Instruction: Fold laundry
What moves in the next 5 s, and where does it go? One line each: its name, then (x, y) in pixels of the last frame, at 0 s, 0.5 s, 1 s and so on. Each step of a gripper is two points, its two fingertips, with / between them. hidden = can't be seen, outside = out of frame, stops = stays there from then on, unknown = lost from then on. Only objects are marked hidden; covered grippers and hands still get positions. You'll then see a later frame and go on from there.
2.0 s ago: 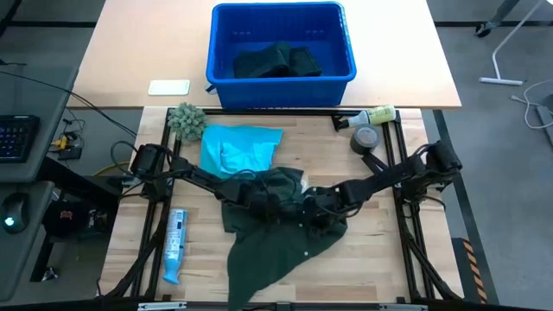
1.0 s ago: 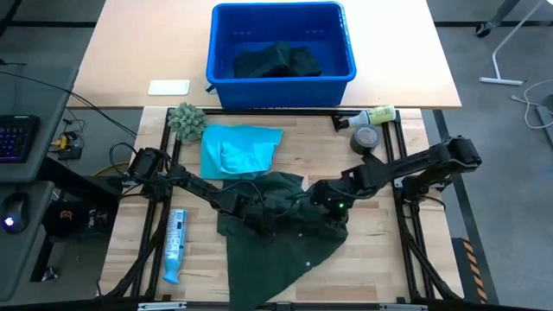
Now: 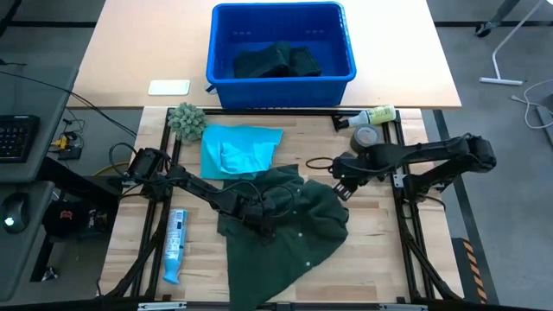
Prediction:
dark green button-up shirt: (276, 233) (276, 233) (276, 233) (276, 233) (276, 233) (276, 233) (276, 233) (275, 236) (271, 240) (270, 243) (278, 234)
robot's left gripper: (269, 226)/(269, 226) (269, 228)/(269, 228) (270, 225)/(270, 225) (270, 226)/(270, 226) (265, 220)/(265, 220) (269, 196)/(269, 196) (287, 218)/(287, 218) (296, 226)/(296, 226) (275, 255)/(275, 255) (280, 245)/(280, 245) (283, 237)/(283, 237)
robot's right gripper: (346, 185)/(350, 180) (326, 202)/(330, 199) (321, 215)/(324, 212) (316, 218)/(316, 217) (334, 196)/(334, 196) (342, 170)/(342, 170) (333, 196)/(333, 196) (335, 195)/(335, 195) (323, 193)/(323, 193) (301, 218)/(301, 218) (331, 188)/(331, 188)

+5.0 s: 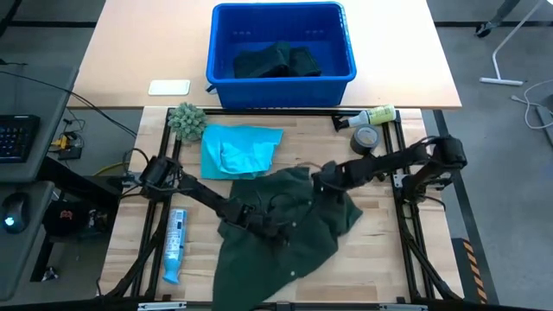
dark green button-up shirt: (278, 234) (283, 213) (283, 213) (283, 213) (283, 213) (283, 213) (283, 213) (284, 217) (285, 230) stops
robot's left gripper: (283, 237)/(283, 237) (291, 199)/(291, 199) (278, 207)/(278, 207) (270, 224)/(270, 224) (270, 224)/(270, 224) (267, 222)/(267, 222) (267, 217)/(267, 217) (263, 210)/(263, 210) (263, 209)/(263, 209) (264, 202)/(264, 202) (283, 188)/(283, 188)
robot's right gripper: (331, 188)/(331, 188) (329, 163)/(329, 163) (342, 215)/(342, 215) (339, 217)/(343, 213) (345, 214)/(347, 210) (337, 211)/(339, 206) (334, 216)/(335, 211) (331, 240)/(331, 240) (340, 248)/(340, 248) (356, 254)/(358, 253) (360, 199)/(361, 199)

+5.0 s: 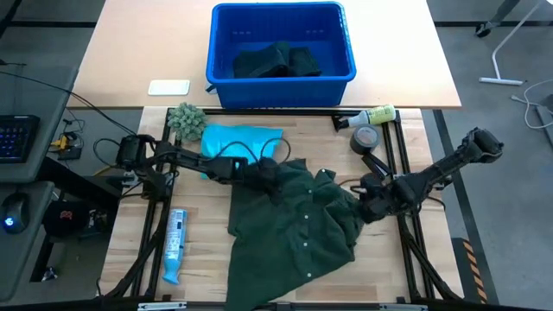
dark green button-up shirt: (288, 230) (288, 230) (288, 230) (287, 230) (285, 231) (284, 232) (284, 232) (289, 226) (294, 219) stops
robot's left gripper: (283, 188)/(283, 188) (303, 189)/(303, 189) (311, 202)/(311, 202) (279, 204)/(279, 204) (281, 210)/(281, 210) (286, 203)/(286, 203) (286, 200)/(286, 200) (296, 183)/(296, 183) (286, 180)/(286, 180) (271, 203)/(271, 203) (272, 222)/(272, 222)
robot's right gripper: (360, 199)/(361, 199) (343, 193)/(343, 193) (347, 176)/(347, 176) (344, 182)/(344, 182) (321, 174)/(325, 172) (320, 178)/(324, 173) (316, 180)/(317, 178) (330, 155)/(330, 155) (335, 168)/(335, 168) (332, 191)/(333, 189) (333, 191)/(335, 188)

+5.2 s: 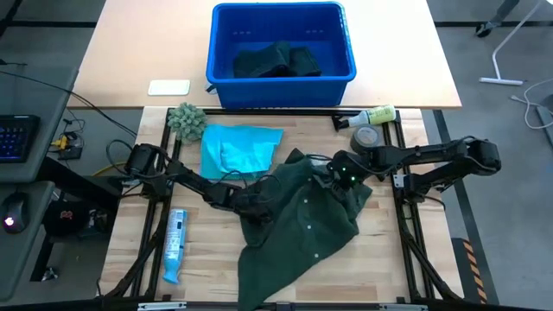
robot's left gripper: (271, 227)/(271, 227) (266, 233)/(266, 233) (267, 230)/(267, 230) (268, 228)/(268, 228) (268, 227)/(268, 227) (268, 227)/(268, 227) (268, 226)/(268, 226) (271, 216)/(271, 216) (269, 183)/(269, 183) (276, 189)/(276, 189) (286, 202)/(286, 202)
robot's right gripper: (332, 190)/(336, 186) (328, 166)/(334, 161) (325, 167)/(331, 162) (321, 163)/(327, 158) (320, 167)/(326, 162) (319, 173)/(324, 167) (321, 173)/(324, 169) (317, 153)/(317, 153) (323, 134)/(323, 134) (341, 149)/(341, 149) (351, 213)/(351, 213)

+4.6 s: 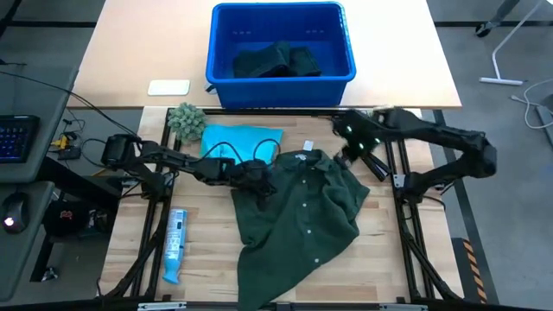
dark green button-up shirt: (294, 221) (294, 221) (294, 221) (289, 216) (285, 211) (280, 206) (280, 206) (280, 206) (280, 210) (283, 226) (284, 230)
robot's left gripper: (276, 190)/(276, 190) (289, 209)/(289, 209) (297, 217)/(297, 217) (292, 223)/(292, 223) (268, 196)/(268, 196) (280, 185)/(280, 185) (280, 208)/(280, 208) (277, 219)/(277, 219) (277, 217)/(277, 217) (280, 204)/(280, 204) (300, 223)/(300, 223)
robot's right gripper: (342, 158)/(342, 158) (349, 225)/(349, 225) (345, 249)/(345, 249) (346, 247)/(346, 247) (355, 256)/(355, 256) (348, 240)/(349, 240) (332, 227)/(336, 222) (328, 227)/(330, 218) (320, 232)/(321, 223) (338, 267)/(338, 267) (337, 262)/(337, 262)

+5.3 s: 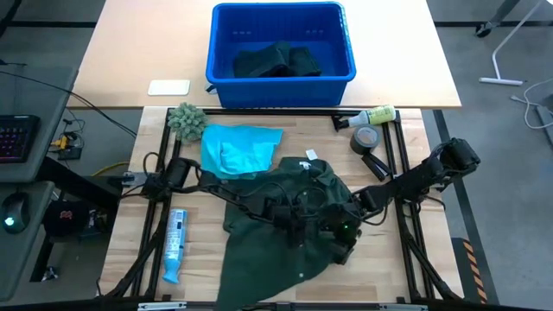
dark green button-up shirt: (284, 230) (290, 228) (292, 228) (292, 227) (292, 227) (292, 227) (292, 227) (292, 226) (292, 223) (293, 210) (292, 205)
robot's left gripper: (302, 225)/(302, 225) (304, 204)/(304, 204) (295, 206)/(295, 206) (297, 217)/(297, 217) (298, 215)/(298, 215) (298, 210)/(298, 210) (297, 238)/(297, 238) (287, 247)/(287, 247) (273, 255)/(273, 255) (270, 222)/(270, 222) (272, 226)/(272, 226)
robot's right gripper: (337, 262)/(337, 262) (356, 274)/(356, 274) (357, 265)/(357, 265) (360, 250)/(361, 250) (357, 248)/(360, 242) (360, 240)/(362, 234) (353, 216)/(356, 211) (337, 211)/(337, 211) (332, 187)/(332, 187) (333, 158)/(333, 158) (345, 176)/(345, 176)

